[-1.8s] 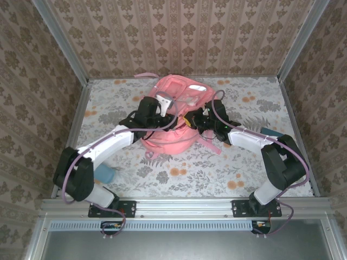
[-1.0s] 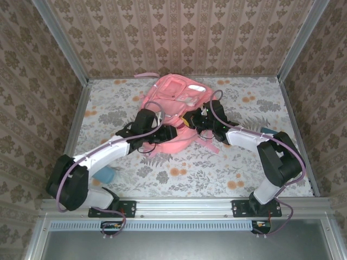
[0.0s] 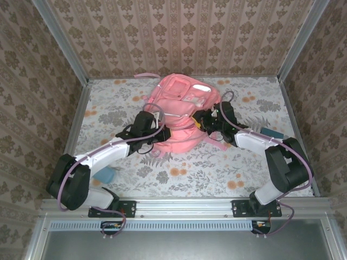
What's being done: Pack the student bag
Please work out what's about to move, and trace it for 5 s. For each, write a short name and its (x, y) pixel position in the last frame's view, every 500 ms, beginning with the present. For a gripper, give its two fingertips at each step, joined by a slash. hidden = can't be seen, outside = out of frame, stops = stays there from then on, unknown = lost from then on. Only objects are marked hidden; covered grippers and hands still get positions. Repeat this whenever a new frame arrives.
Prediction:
pink backpack: (181, 113) (181, 114) (185, 116) (188, 117) (190, 117) (190, 118) (190, 116) (191, 117) (193, 120) stops
robot's left gripper: (170, 133)/(170, 133) (185, 135)/(185, 135) (179, 135)/(179, 135) (169, 133)/(169, 133) (179, 134)/(179, 134) (163, 132)/(163, 132) (159, 123)/(159, 123) (158, 121)/(158, 121) (148, 116)/(149, 116) (160, 129)/(166, 133) (168, 129)/(172, 133)
robot's right gripper: (192, 116)/(194, 120) (184, 119)/(188, 126) (190, 123)/(191, 124) (201, 117)/(204, 123) (192, 118)/(194, 124) (195, 118)/(196, 120) (195, 115)/(196, 117) (197, 115)/(199, 117) (202, 117)/(203, 119) (202, 113)/(203, 115) (204, 112)/(205, 114)

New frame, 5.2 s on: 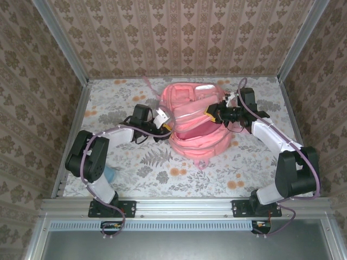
pink backpack: (196, 120) (197, 119) (196, 118) (192, 117) (188, 115) stops
light blue pencil case: (99, 170) (99, 170) (99, 170) (99, 170) (99, 170) (100, 170) (106, 162) (136, 136) (169, 135) (182, 136) (183, 133)
robot's left gripper: (171, 130)/(172, 133) (172, 129)/(172, 129) (167, 120)/(168, 121) (122, 116)/(138, 114) (87, 167)/(104, 155) (91, 179)/(104, 165) (97, 172)/(107, 162) (130, 137)/(141, 135) (170, 141)/(179, 145) (180, 134)/(188, 138) (177, 131)/(189, 133)
robot's right gripper: (205, 112)/(206, 114) (206, 111)/(207, 113) (206, 111)/(207, 113) (195, 114)/(196, 116) (192, 112)/(193, 114) (191, 112)/(193, 114) (191, 113)/(192, 114) (191, 110)/(192, 112) (189, 105)/(190, 107) (189, 105)/(190, 107) (192, 109)/(193, 111)

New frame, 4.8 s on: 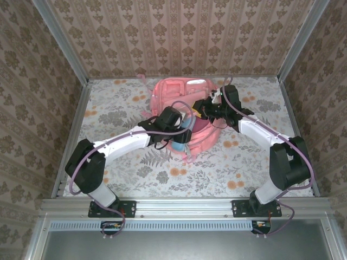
pink backpack: (187, 115) (187, 114) (187, 114) (187, 114) (188, 115) (189, 115) (189, 116) (190, 116) (190, 114) (190, 112) (193, 111)
light blue pencil case: (183, 133) (183, 134) (184, 134) (185, 134) (188, 130) (190, 127) (191, 126) (192, 126) (193, 124) (194, 120) (198, 118)
robot's left gripper: (179, 132)/(188, 135) (173, 133)/(188, 135) (163, 141)/(180, 143) (173, 146)/(180, 146) (188, 135)/(190, 134) (178, 132)/(183, 131) (156, 126)/(167, 123) (149, 122)/(159, 118) (152, 123)/(161, 119) (153, 123)/(163, 119) (153, 117)/(162, 117)
robot's right gripper: (191, 108)/(192, 110) (194, 115)/(195, 117) (194, 117)/(196, 118) (194, 117)/(196, 119) (193, 115)/(194, 117) (197, 117)/(198, 119) (194, 123)/(200, 128) (190, 129)/(196, 135) (184, 131)/(190, 137) (195, 120)/(200, 126) (200, 120)/(201, 121)

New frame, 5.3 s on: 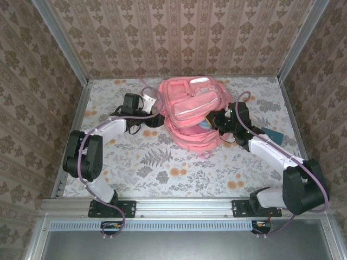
pink backpack: (195, 112) (195, 113) (195, 113) (195, 113) (194, 111) (194, 112) (195, 112) (197, 113) (195, 114) (187, 112) (177, 110)
light blue pencil case: (201, 118) (202, 118) (202, 118) (202, 118) (201, 116) (202, 117) (203, 118) (204, 119) (204, 119) (198, 115) (190, 110)
robot's left gripper: (156, 115)/(164, 119) (167, 121)/(170, 124) (168, 121)/(170, 122) (167, 125)/(167, 125) (163, 126)/(167, 129) (166, 121)/(170, 124) (171, 121)/(172, 122) (172, 120)/(173, 121) (172, 123)/(172, 123) (170, 129)/(170, 129) (173, 135)/(173, 135)
robot's right gripper: (206, 116)/(206, 117) (207, 117)/(207, 117) (207, 117)/(207, 118) (206, 118)/(206, 118) (204, 119)/(204, 119) (207, 115)/(208, 115) (207, 112)/(208, 113) (208, 113)/(208, 113) (208, 112)/(208, 113) (200, 114)/(200, 114) (193, 107)/(194, 109)

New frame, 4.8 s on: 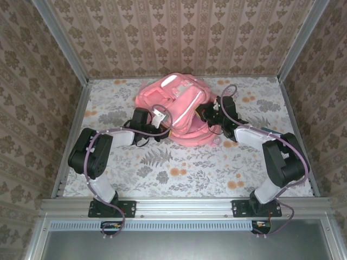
pink backpack: (180, 109) (172, 111) (169, 111) (164, 110) stops
light blue pencil case: (191, 110) (189, 110) (187, 109) (184, 108) (184, 107) (185, 107) (185, 107) (185, 107) (185, 107) (185, 107) hidden
robot's left gripper: (171, 132)/(171, 132) (174, 136)/(174, 136) (173, 136)/(173, 136) (174, 136)/(175, 137) (157, 127)/(166, 127) (135, 130)/(148, 124) (132, 132)/(146, 124) (140, 132)/(149, 125) (153, 132)/(158, 126) (158, 127)/(159, 125) (159, 125)/(159, 125)
robot's right gripper: (195, 110)/(195, 110) (194, 115)/(201, 123) (186, 126)/(191, 131) (176, 123)/(178, 125) (185, 123)/(192, 127) (174, 135)/(181, 134) (172, 135)/(178, 135) (173, 136)/(176, 136) (174, 136)/(174, 136) (174, 135)/(174, 135) (195, 125)/(195, 125)

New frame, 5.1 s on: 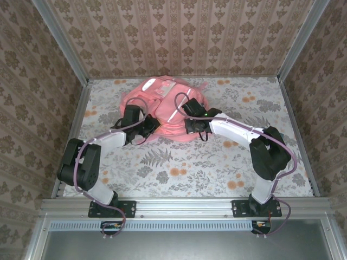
pink backpack: (164, 108) (167, 111) (172, 115) (172, 115) (172, 115) (170, 115) (165, 114) (160, 112) stops
robot's left gripper: (159, 124)/(159, 124) (148, 120)/(150, 118) (142, 130)/(147, 124) (150, 132)/(152, 128) (151, 131)/(151, 131) (149, 129)/(149, 129) (135, 127)/(137, 124) (128, 131)/(133, 123) (136, 130)/(139, 125) (137, 129)/(137, 129) (137, 129)/(137, 129)
robot's right gripper: (194, 125)/(194, 125) (174, 135)/(174, 135) (162, 136)/(163, 136) (161, 136)/(161, 136) (167, 136)/(167, 136) (194, 126)/(194, 126) (180, 129)/(180, 129) (154, 130)/(154, 130) (153, 131)/(153, 131) (169, 128)/(169, 128) (183, 116)/(183, 116)

